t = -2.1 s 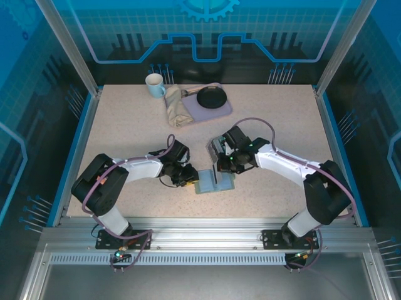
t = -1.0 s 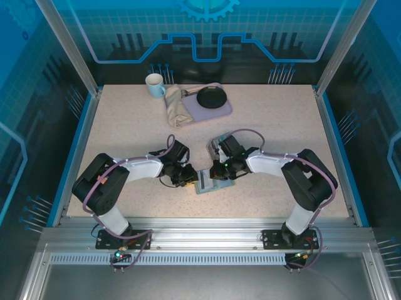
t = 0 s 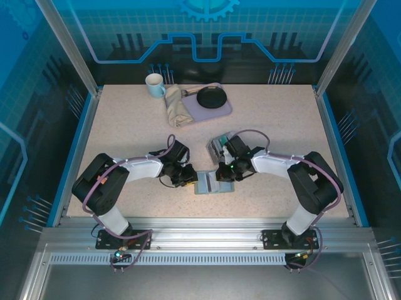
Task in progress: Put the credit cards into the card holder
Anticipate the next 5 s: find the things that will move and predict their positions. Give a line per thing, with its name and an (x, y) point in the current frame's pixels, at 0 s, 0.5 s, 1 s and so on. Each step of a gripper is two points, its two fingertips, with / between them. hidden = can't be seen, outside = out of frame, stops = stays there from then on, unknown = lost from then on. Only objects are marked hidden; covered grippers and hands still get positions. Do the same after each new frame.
robot's left gripper: (194, 182)/(196, 181) (194, 182)/(196, 181) (194, 182)/(196, 181) (193, 182)/(195, 181) (191, 178)/(194, 177) (193, 178)/(196, 177) (193, 178)/(195, 177) (192, 177)/(195, 175) (193, 174)/(197, 172) (193, 179)/(199, 177) (194, 179)/(199, 177)
robot's right gripper: (218, 179)/(218, 179) (213, 180)/(213, 180) (211, 179)/(211, 179) (208, 179)/(209, 179) (213, 173)/(216, 173) (205, 178)/(207, 178) (209, 173)/(211, 173) (211, 171)/(214, 171) (212, 158)/(217, 158) (212, 178)/(217, 178) (208, 177)/(211, 177)

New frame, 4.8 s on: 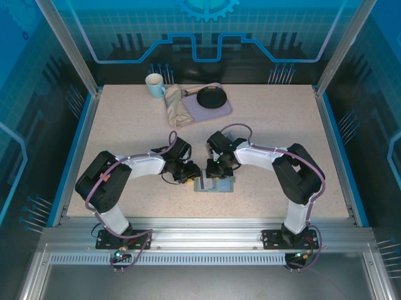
black VIP card: hidden hidden (212, 151) (212, 151) (212, 151) (213, 151) (215, 150) (217, 150) (218, 150) (219, 147) (221, 144)
robot's left gripper: (194, 179)/(199, 177) (194, 179)/(198, 177) (191, 176)/(197, 174) (195, 158)/(201, 154) (193, 160)/(200, 155) (193, 160)/(200, 155) (193, 160)/(200, 155) (193, 161)/(199, 156) (193, 161)/(199, 156) (193, 161)/(199, 156) (196, 157)/(202, 151)
robot's right gripper: (209, 177)/(212, 178) (207, 177)/(211, 177) (214, 160)/(222, 161) (215, 142)/(221, 140) (212, 146)/(220, 144) (213, 147)/(221, 143) (216, 145)/(223, 141) (219, 143)/(221, 142) (220, 141)/(220, 141) (220, 138)/(220, 138) (223, 136)/(223, 136)

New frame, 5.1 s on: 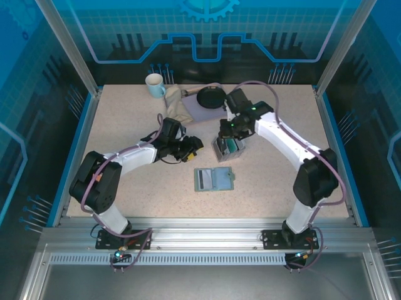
black VIP card: (221, 143) (216, 143) (213, 143) (214, 148) (213, 162) (212, 177) (212, 179) stops
robot's left gripper: (196, 154)/(203, 148) (206, 143)/(210, 135) (209, 140)/(210, 137) (209, 139)/(209, 139) (202, 155)/(202, 155) (208, 173)/(208, 173) (208, 172)/(208, 172) (208, 172)/(208, 172) (210, 173)/(210, 173) (207, 173)/(207, 173) (210, 173)/(211, 173)
robot's right gripper: (225, 135)/(225, 135) (219, 137)/(219, 137) (220, 137)/(220, 137) (222, 140)/(222, 140) (221, 160)/(233, 162) (224, 175)/(237, 175) (230, 176)/(235, 176) (232, 176)/(233, 176) stops

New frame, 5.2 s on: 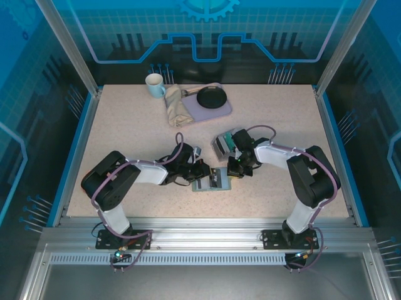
robot's left gripper: (210, 173)/(211, 173) (214, 173)/(215, 173) (207, 175)/(213, 172) (199, 171)/(208, 167) (188, 163)/(198, 156) stops
robot's right gripper: (229, 176)/(230, 176) (227, 176)/(228, 177) (228, 176)/(229, 177) (226, 159)/(237, 161) (219, 144)/(227, 142) (219, 146)/(226, 142) (221, 144)/(226, 140) (224, 141)/(226, 140) (221, 142)/(227, 139) (223, 144)/(229, 140) (226, 142)/(230, 139)

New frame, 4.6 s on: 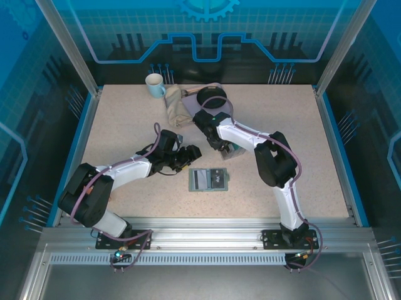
black credit card: (226, 146) (227, 146) (228, 144) (227, 141) (219, 138) (213, 135) (213, 134) (214, 132) (220, 138) (224, 160) (228, 178)
clear box of cards: (231, 144) (232, 143) (234, 142) (238, 141) (238, 141) (238, 141) (238, 141) (238, 141) (238, 141) (240, 139) (241, 137)
robot's left gripper: (190, 163)/(200, 156) (190, 163)/(200, 156) (190, 163)/(200, 156) (190, 163)/(200, 156) (198, 151)/(206, 143) (208, 138)/(211, 132) (209, 135)/(210, 134) (210, 132)/(210, 132) (201, 148)/(206, 141) (183, 174)/(193, 167) (185, 180)/(195, 175)
robot's right gripper: (224, 144)/(230, 140) (227, 141)/(230, 139) (228, 137)/(229, 136) (226, 135)/(226, 135) (228, 134)/(228, 134) (218, 132)/(218, 132) (218, 132)/(219, 133) (216, 132)/(218, 134) (223, 139)/(223, 139) (221, 175)/(221, 175) (229, 177)/(229, 177)

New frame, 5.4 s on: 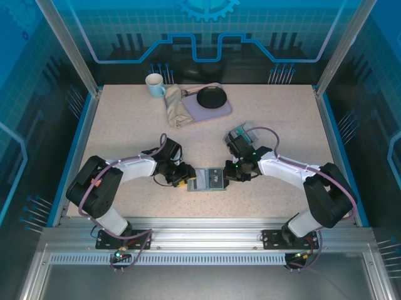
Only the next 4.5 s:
black credit card: (226, 178) (227, 177) (226, 177) (226, 176) (226, 176) (223, 174) (220, 173) (217, 170) (215, 169) (224, 166)
robot's right gripper: (228, 177)/(228, 177) (230, 176)/(230, 176) (229, 175)/(229, 175) (227, 174)/(227, 174) (229, 174)/(229, 174) (227, 174)/(227, 174) (223, 172)/(223, 172) (219, 169)/(219, 169) (217, 168)/(217, 168) (230, 167)/(230, 168)

